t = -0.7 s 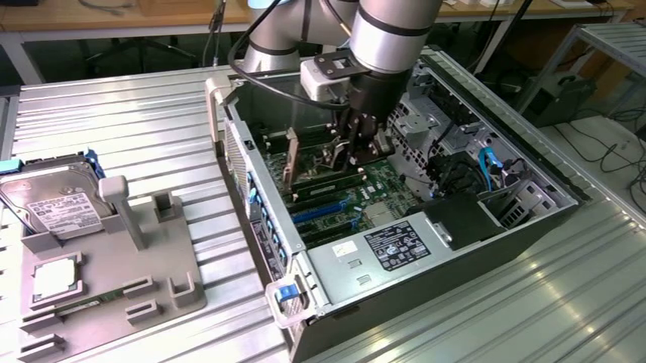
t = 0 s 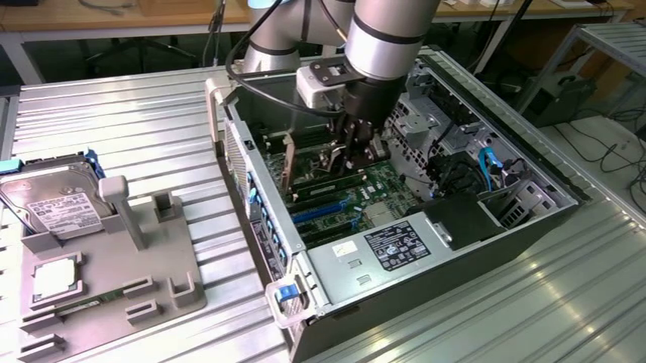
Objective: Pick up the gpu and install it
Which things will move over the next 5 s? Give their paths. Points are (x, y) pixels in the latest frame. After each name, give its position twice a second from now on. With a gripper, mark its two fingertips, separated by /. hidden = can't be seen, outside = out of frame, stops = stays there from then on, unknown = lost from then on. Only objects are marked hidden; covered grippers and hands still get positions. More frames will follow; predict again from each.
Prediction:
green graphics card with metal bracket: (333, 162) (332, 166) (331, 170) (330, 173) (329, 176) (328, 179) (327, 181) stops
gripper: (340, 163)/(345, 172) (339, 167)/(344, 176) (337, 170)/(342, 179) (336, 175)/(342, 184) (336, 182)/(341, 191) (335, 184)/(340, 193) (335, 186)/(341, 195) stops

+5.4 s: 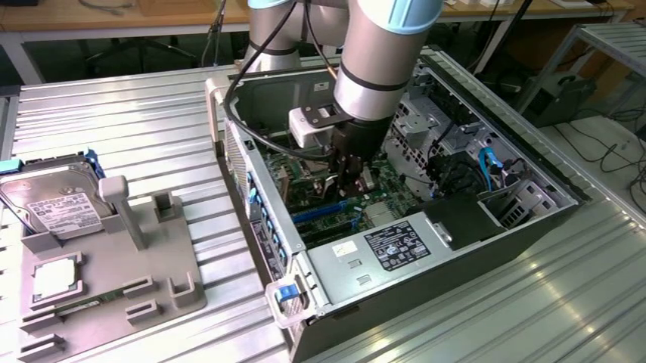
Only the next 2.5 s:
green graphics card with metal bracket: (326, 185) (324, 186) (323, 188) (320, 191) stops

